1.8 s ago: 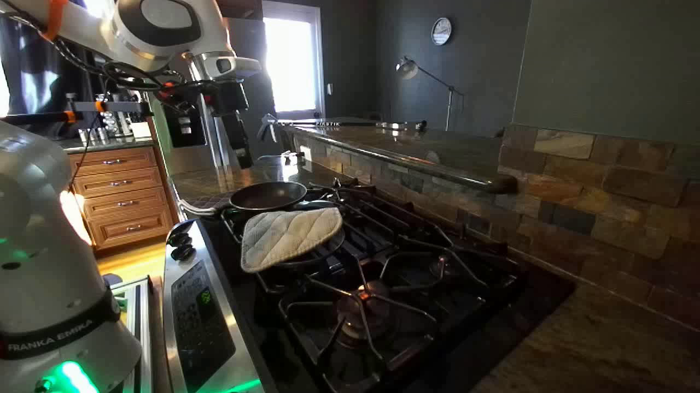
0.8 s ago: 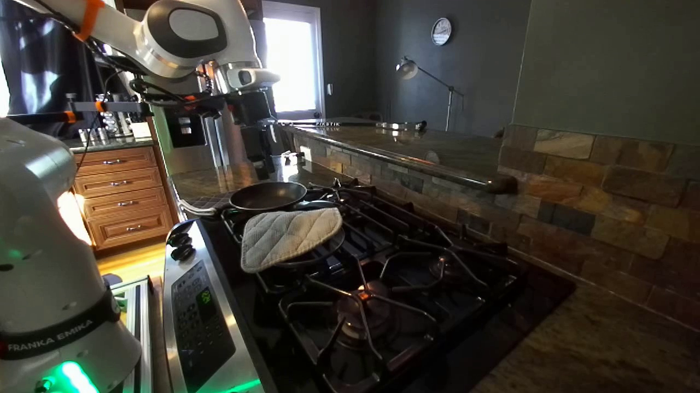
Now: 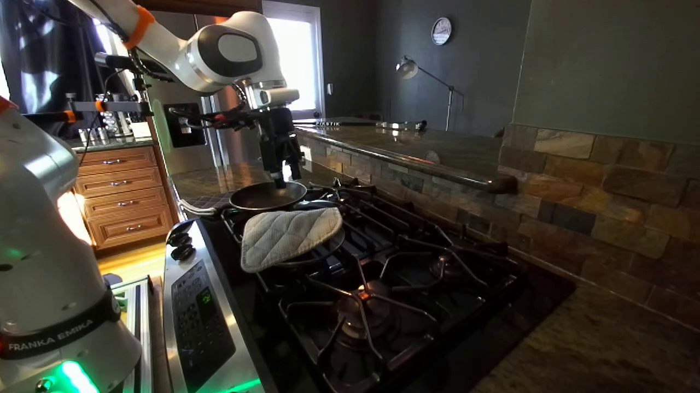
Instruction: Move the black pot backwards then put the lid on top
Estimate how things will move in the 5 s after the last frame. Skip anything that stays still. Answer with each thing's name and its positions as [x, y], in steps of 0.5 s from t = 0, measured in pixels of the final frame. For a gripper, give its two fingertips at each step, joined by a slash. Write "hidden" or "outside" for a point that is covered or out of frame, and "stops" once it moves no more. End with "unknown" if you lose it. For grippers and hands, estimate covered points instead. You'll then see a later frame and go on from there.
black frying pan: [271, 196] [271, 196] [271, 196] [271, 196] [271, 196] [271, 196] [271, 196] [271, 196] [274, 196] [282, 194] [295, 192]
gripper: [284, 188]/[297, 180] [290, 196]/[302, 186] [288, 198]/[301, 187] [290, 203]/[305, 193] [295, 209]/[309, 197] [296, 212]/[310, 201] [296, 212]/[310, 201] [300, 213]/[308, 207] [301, 213]/[309, 207] [306, 212]/[315, 206] [318, 208]/[327, 202]

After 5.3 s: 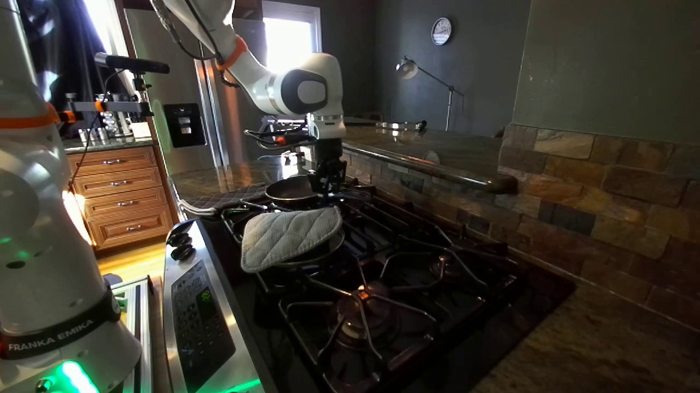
black frying pan: [303, 190] [316, 187] [324, 184] [328, 183] stops
gripper: [327, 205]/[336, 200] [341, 201]/[350, 196] [347, 197]/[355, 192] [355, 196]/[362, 191] [357, 195]/[363, 190] [358, 194]/[364, 189] [356, 191]/[367, 182] [342, 182]/[355, 176] [313, 176]/[324, 172] [292, 187]/[293, 182] [287, 196]/[283, 190]

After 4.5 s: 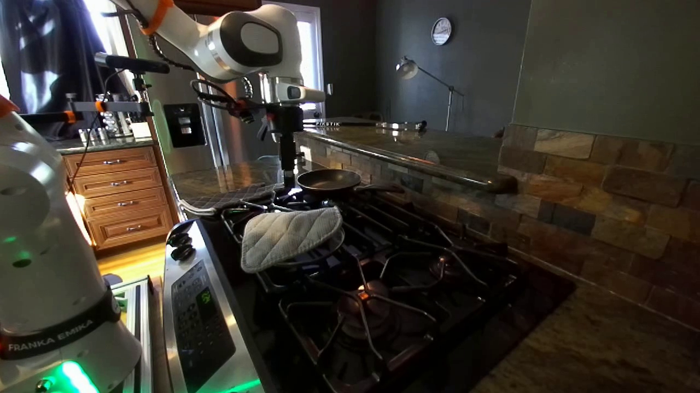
gripper: [292, 188]/[291, 183] [288, 196]/[283, 190] [297, 200]/[293, 193] [293, 214]/[295, 204] [300, 224]/[305, 208] [308, 230]/[313, 217] [306, 233]/[313, 214] [306, 226]/[313, 209] [291, 225]/[299, 210] [290, 229]/[298, 213] [294, 230]/[299, 220]

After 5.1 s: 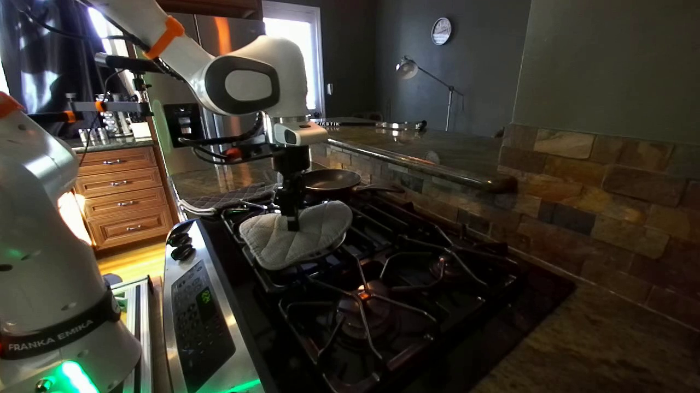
grey quilted pot holder: [294, 234] [294, 234] [295, 230] [302, 216] [312, 197] [320, 177] [322, 163] [324, 162] stops
glass lid with metal rim: [302, 241] [302, 241] [304, 238] [309, 224] [318, 205] [324, 184] [325, 171] stops
gripper: [295, 230]/[300, 220] [295, 229]/[300, 220] [296, 227]/[300, 217] [302, 215]/[305, 206] [312, 196]/[312, 188] [321, 174]/[318, 167] [323, 159]/[319, 154] [327, 155]/[321, 152] [331, 158]/[323, 156] [331, 161]/[323, 159] [332, 164]/[323, 162]

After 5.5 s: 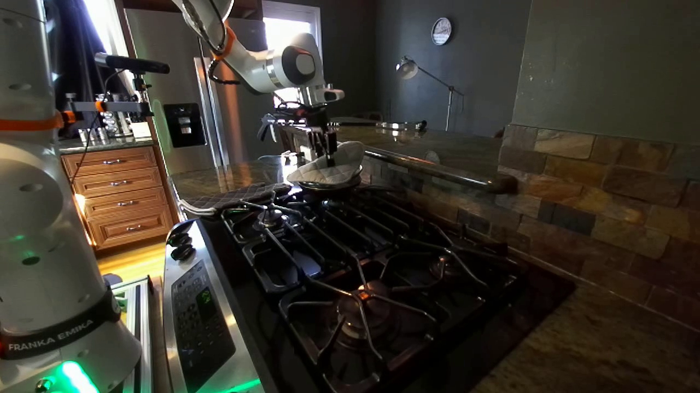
gripper: [332, 165]/[324, 163] [330, 169]/[322, 166] [330, 171]/[322, 169] [328, 172]/[321, 169] [327, 172]/[319, 169] [327, 173]/[319, 169] [330, 168]/[318, 163] [330, 166]/[317, 161] [328, 152]/[316, 148] [327, 128]/[315, 125] [324, 118]/[312, 115]

